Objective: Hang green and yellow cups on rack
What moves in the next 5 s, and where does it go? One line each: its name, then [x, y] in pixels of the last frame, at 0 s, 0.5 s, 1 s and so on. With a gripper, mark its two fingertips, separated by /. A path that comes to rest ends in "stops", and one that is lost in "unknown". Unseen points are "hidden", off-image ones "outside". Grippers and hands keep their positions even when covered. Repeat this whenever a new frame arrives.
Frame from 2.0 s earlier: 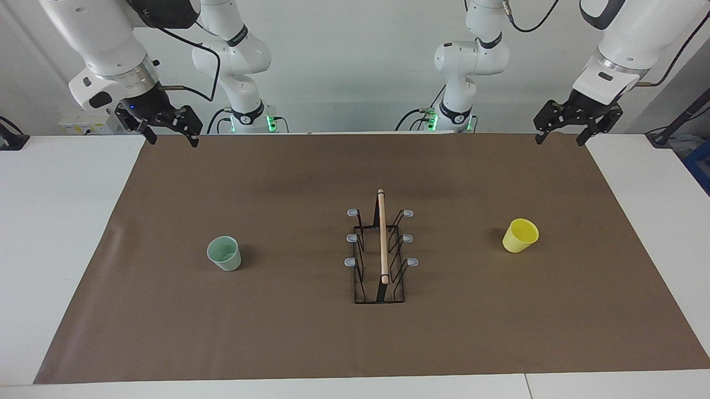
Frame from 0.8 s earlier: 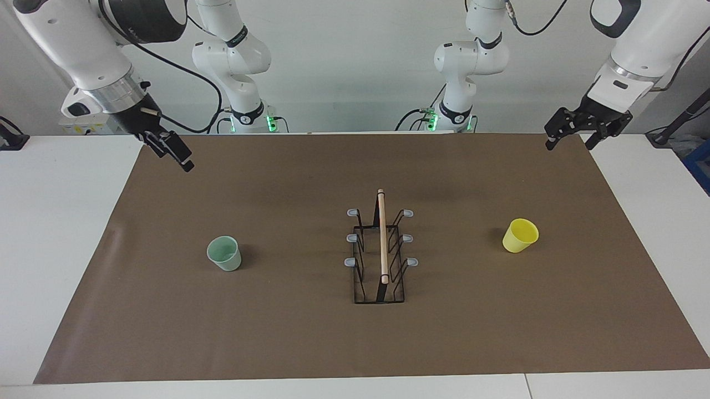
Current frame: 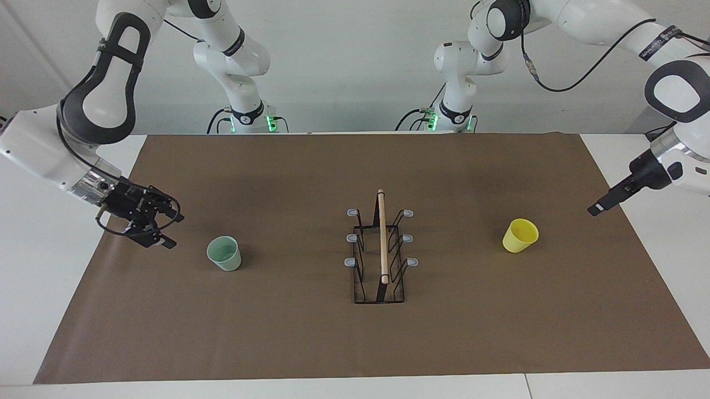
green cup: [224, 254] [224, 254] [224, 254] [224, 254] [224, 254] [224, 254] [225, 256] [228, 253] [240, 239] [250, 226] [266, 218]
robot's left gripper: [593, 214]/[608, 199] [588, 241]/[586, 215] [587, 260]/[571, 233] [565, 254]/[543, 229] [551, 244]/[526, 223] [540, 240]/[514, 221] [542, 247]/[513, 231] [537, 248]/[508, 232] [528, 251]/[499, 235] [526, 252]/[499, 237] [537, 255]/[514, 245]
robot's right gripper: [183, 223]/[175, 249] [200, 232]/[188, 261] [214, 234]/[204, 264] [223, 237]/[213, 265] [234, 243]/[223, 271] [235, 245]/[224, 272] [237, 250]/[230, 269] [237, 252]/[233, 266] [243, 240]/[252, 238] [256, 228]/[271, 214] [279, 232]/[295, 208]

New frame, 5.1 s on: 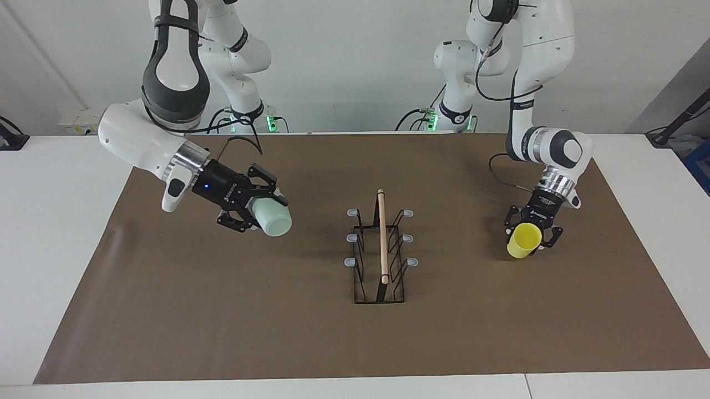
green cup: [271, 216] [317, 204] [332, 188] [341, 191] [345, 194] [347, 195] [349, 199] [352, 202] [352, 207] [354, 214] [356, 223]
yellow cup: [525, 241] [534, 229] [537, 217] [542, 206] [527, 202] [505, 200] [494, 203] [481, 198] [462, 195] [444, 198] [427, 204]
robot's left gripper: [541, 254]/[516, 244] [549, 240]/[525, 229] [548, 231]/[529, 220] [551, 223]/[539, 209] [528, 219]/[525, 203] [505, 215]/[507, 198] [504, 221]/[507, 202] [490, 212]/[493, 194] [465, 208]/[469, 190] [447, 211]/[452, 195] [432, 221]/[438, 205]
robot's right gripper: [296, 232]/[312, 207] [328, 214]/[344, 189] [334, 205]/[350, 182] [343, 208]/[358, 187] [345, 210]/[361, 190] [348, 212]/[363, 191] [351, 215]/[366, 194] [353, 218]/[368, 198] [353, 222]/[367, 202] [347, 226]/[367, 199] [341, 226]/[362, 200]

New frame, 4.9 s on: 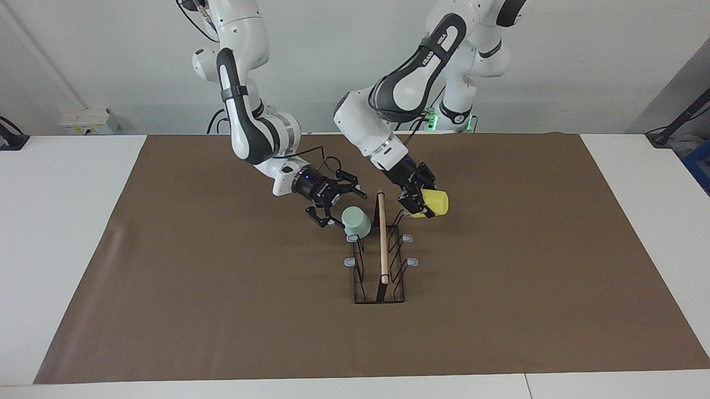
yellow cup: [428, 204] [419, 207] [411, 210] [406, 218] stops
robot's left gripper: [432, 220]/[438, 204] [425, 220]/[432, 205] [414, 223]/[422, 208] [409, 223]/[421, 203] [406, 221]/[419, 201] [420, 211]/[436, 187] [455, 206]/[478, 182] [499, 189]/[527, 176] [529, 176]/[560, 172] [543, 164]/[580, 161] [531, 147]/[571, 146]
robot's right gripper: [343, 226]/[364, 199] [311, 231]/[336, 205] [269, 237]/[294, 210] [221, 239]/[245, 209] [185, 234]/[216, 205] [165, 224]/[206, 209] [172, 200]/[212, 198] [157, 146]/[197, 149] stops

